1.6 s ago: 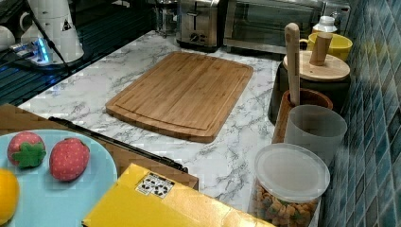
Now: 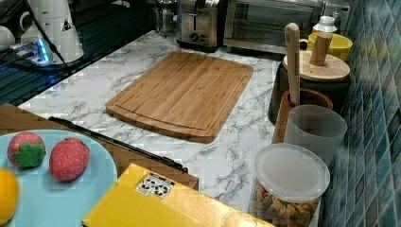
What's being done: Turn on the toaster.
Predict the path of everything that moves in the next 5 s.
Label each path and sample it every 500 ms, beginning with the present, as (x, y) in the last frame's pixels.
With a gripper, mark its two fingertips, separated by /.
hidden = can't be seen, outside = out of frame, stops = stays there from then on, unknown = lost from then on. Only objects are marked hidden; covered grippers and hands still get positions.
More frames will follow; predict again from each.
black toaster lever: (192, 14) (192, 14) (192, 14) (192, 18) (192, 22) (192, 25) (192, 29) stops
black robot gripper: (197, 8)/(201, 9) (194, 9)/(198, 9) (191, 9)/(195, 10) (191, 14)/(195, 15) (191, 19)/(195, 19) (191, 23)/(195, 23) (191, 26)/(195, 27) stops

